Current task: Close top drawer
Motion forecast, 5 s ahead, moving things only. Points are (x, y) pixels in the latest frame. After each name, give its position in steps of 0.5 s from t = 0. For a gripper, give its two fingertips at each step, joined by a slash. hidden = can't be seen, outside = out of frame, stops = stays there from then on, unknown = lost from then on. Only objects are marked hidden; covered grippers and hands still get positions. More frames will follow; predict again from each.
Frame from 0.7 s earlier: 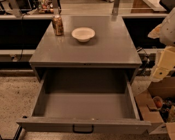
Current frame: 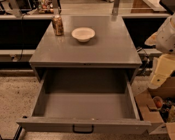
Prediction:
white gripper with yellow fingers: (145, 43)/(151, 87) (140, 63)/(148, 111) (135, 82)/(146, 135) (133, 85)/(143, 137) (126, 102)/(135, 139) (127, 122)/(130, 137) (126, 130)/(126, 135) (122, 131)/(122, 134) (116, 134)/(116, 137) (112, 135)/(111, 138) (110, 132)/(109, 135)

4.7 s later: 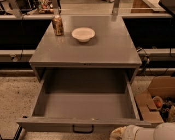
grey drawer with black handle: (84, 102) (84, 100) (84, 99) (85, 96) (85, 92) (85, 88) (85, 87) (85, 86) (85, 83) stops
white gripper with yellow fingers: (110, 135)/(110, 138) (109, 131)/(109, 133) (108, 126)/(108, 128) (106, 120)/(106, 122) (103, 110)/(103, 113) (101, 105)/(101, 107) (100, 101)/(100, 103) (101, 95)/(101, 97) (101, 86)/(101, 88) (100, 83)/(100, 85) (98, 83)/(98, 84)

